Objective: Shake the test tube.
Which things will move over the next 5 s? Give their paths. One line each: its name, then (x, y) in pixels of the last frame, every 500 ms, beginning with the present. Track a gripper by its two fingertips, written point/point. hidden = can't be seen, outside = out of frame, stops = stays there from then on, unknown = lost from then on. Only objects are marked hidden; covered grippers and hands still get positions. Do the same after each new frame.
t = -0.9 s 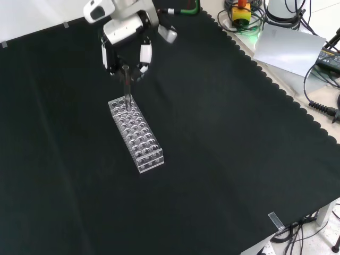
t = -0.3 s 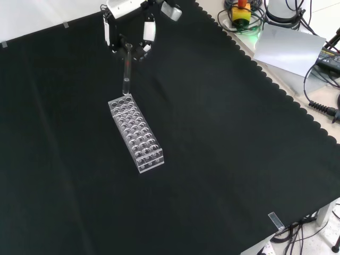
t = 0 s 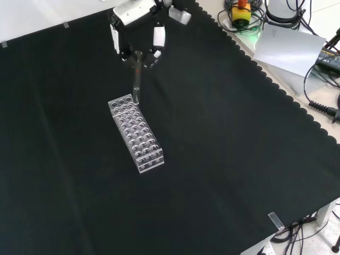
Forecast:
clear glass test tube: (137, 78) (139, 74) (120, 43) (116, 32) (120, 44) (133, 67) (137, 70) (124, 52) (118, 42) (116, 40) (131, 71)
robot gripper: (133, 66)/(143, 66) (135, 62)/(144, 62) (116, 32)/(126, 32) (112, 23)/(122, 23) (116, 35)/(126, 35) (129, 57)/(139, 56) (133, 60)/(142, 59) (120, 43)/(130, 43) (114, 33)/(124, 33) (112, 31)/(122, 32) (127, 61)/(137, 61)

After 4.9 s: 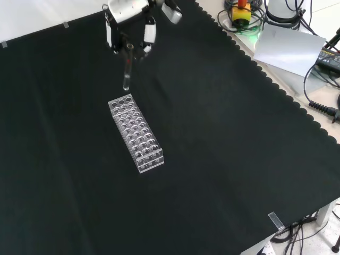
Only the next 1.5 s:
clear glass test tube: (128, 67) (143, 86) (128, 60) (113, 33)
robot gripper: (124, 57)/(134, 58) (140, 75)/(149, 75) (124, 50)/(134, 50) (109, 24)/(118, 25)

